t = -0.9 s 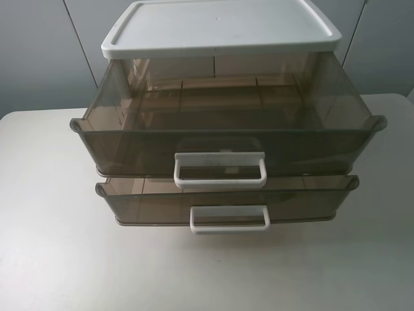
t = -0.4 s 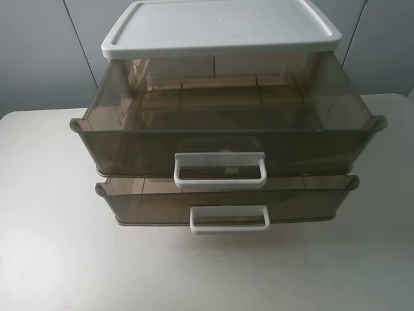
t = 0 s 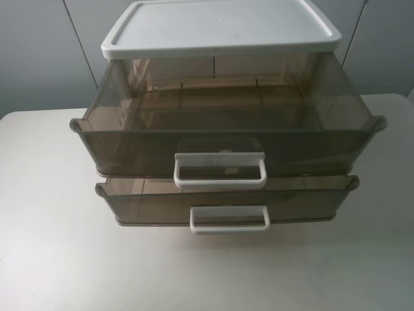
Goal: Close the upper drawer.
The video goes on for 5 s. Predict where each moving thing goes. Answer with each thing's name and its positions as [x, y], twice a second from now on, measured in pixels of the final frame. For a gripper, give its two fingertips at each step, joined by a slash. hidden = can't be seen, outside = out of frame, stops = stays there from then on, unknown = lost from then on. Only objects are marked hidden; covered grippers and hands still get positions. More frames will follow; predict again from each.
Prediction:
translucent brown drawer with white handle: [226, 117] [226, 117] [226, 117] [226, 117] [226, 115] [225, 102] [224, 99] [224, 99] [224, 94] [223, 87] [221, 80]
black robot gripper: outside outside [257, 47]/[336, 54] [196, 169]/[272, 192] [192, 239]/[251, 258] [201, 184]/[246, 201] [194, 180]/[246, 192] [186, 232]/[238, 245] [199, 209]/[249, 228] [217, 165]/[266, 189] [235, 121]/[282, 150]

